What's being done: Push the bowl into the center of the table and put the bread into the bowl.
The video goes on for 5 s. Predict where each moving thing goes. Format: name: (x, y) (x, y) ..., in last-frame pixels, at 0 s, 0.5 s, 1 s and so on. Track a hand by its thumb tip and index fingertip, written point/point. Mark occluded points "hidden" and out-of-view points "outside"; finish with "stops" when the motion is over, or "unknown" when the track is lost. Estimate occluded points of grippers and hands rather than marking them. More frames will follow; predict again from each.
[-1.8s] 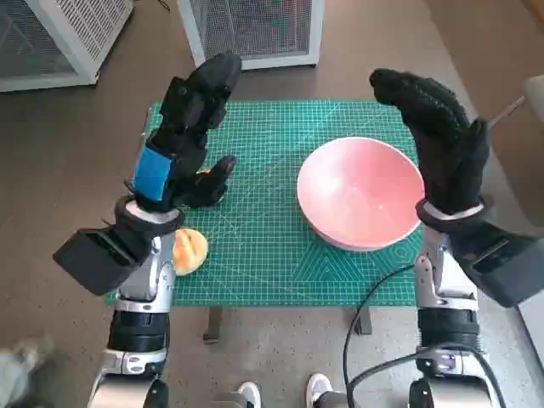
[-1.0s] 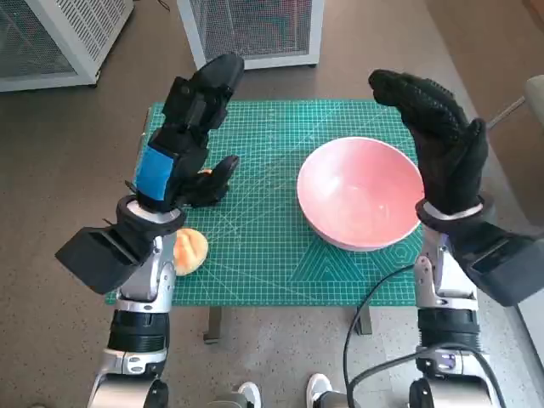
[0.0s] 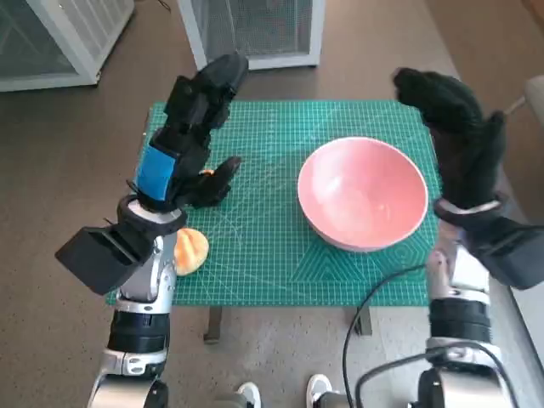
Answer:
pink bowl: (361, 194) (361, 194) (361, 194) (360, 194) (355, 195) (350, 196) (333, 199) (313, 198) (296, 198) stops
hand on the left: (239, 159)/(243, 59) (238, 159)/(241, 59) (236, 159)/(239, 58) (233, 160)/(237, 59) (230, 162)/(235, 63) (228, 164)/(232, 67) (217, 167)/(220, 73) (210, 167)/(207, 72) (204, 169)/(199, 77) (194, 169)/(188, 79) (189, 173)/(184, 84)
hand on the right: (499, 113)/(397, 77) (521, 111)/(446, 89) (535, 116)/(484, 105) (517, 141)/(475, 133) (492, 147)/(450, 142) (467, 153)/(426, 150) (447, 146)/(407, 140) (431, 139)/(391, 131) (416, 134)/(375, 126) (421, 96)/(375, 85) (438, 75)/(375, 56)

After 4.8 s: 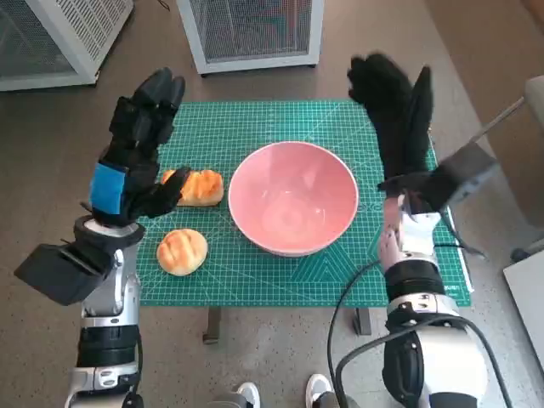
oblong ridged bread: (192, 187) (192, 187) (192, 187) (192, 187) (192, 187) (192, 187) (192, 187) hidden (203, 168) (222, 140) (274, 168)
hand on the left: (187, 168)/(180, 79) (193, 181)/(189, 91) (199, 194)/(199, 104) (197, 195)/(203, 113) (191, 197)/(203, 127) (189, 210)/(200, 151) (190, 214)/(200, 163) (191, 207)/(203, 162) (197, 189)/(213, 146) (208, 161)/(232, 115) (250, 182)/(288, 141)
hand on the right: (427, 68)/(377, 55) (454, 85)/(371, 57) (482, 102)/(365, 59) (492, 109)/(363, 62) (491, 109)/(363, 63) (491, 111)/(364, 64) (496, 112)/(367, 64) (500, 114)/(370, 65) stops

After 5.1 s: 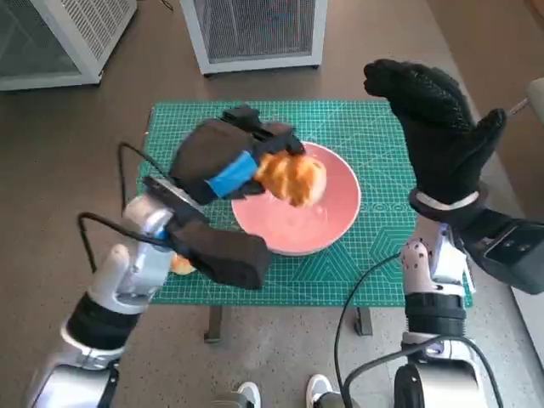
oblong ridged bread: (286, 177) (291, 200) (291, 212) stops
hand on the left: (260, 189)/(301, 150) (266, 211)/(309, 170) (267, 224)/(313, 168) (243, 218)/(282, 139) (195, 238)/(230, 142) (180, 250)/(216, 162) (175, 259)/(213, 183) (170, 269)/(210, 204) (173, 269)/(207, 212) (174, 268)/(204, 221) (173, 261)/(203, 222)

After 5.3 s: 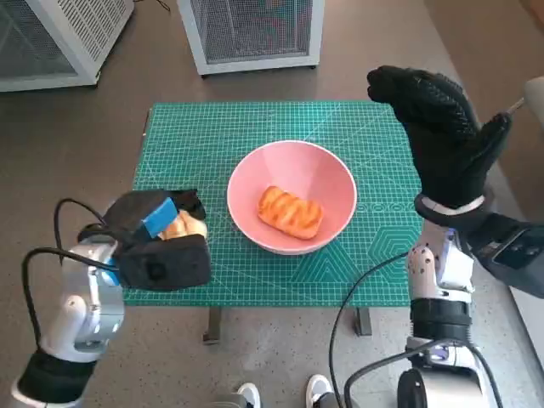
round bread bun: (181, 231) (186, 196) (216, 170) (266, 165) (279, 174) (287, 178) (298, 182) stops
hand on the left: (172, 252)/(203, 215) (176, 219)/(207, 176) (206, 194)/(239, 148) (251, 186)/(290, 147) (266, 193)/(306, 153) (278, 187)/(315, 126) (275, 164)/(290, 72) (258, 140)/(257, 34) (245, 130)/(241, 26) (245, 131)/(236, 26) (245, 132)/(232, 26)
hand on the right: (507, 116)/(371, 75) (506, 115)/(370, 76) (504, 116)/(370, 77) (506, 117)/(371, 78) (509, 122)/(376, 80) (509, 121)/(377, 78) (500, 120)/(370, 78) (497, 115)/(367, 74) (497, 107)/(367, 66) (493, 98)/(364, 59) (489, 89)/(362, 52)

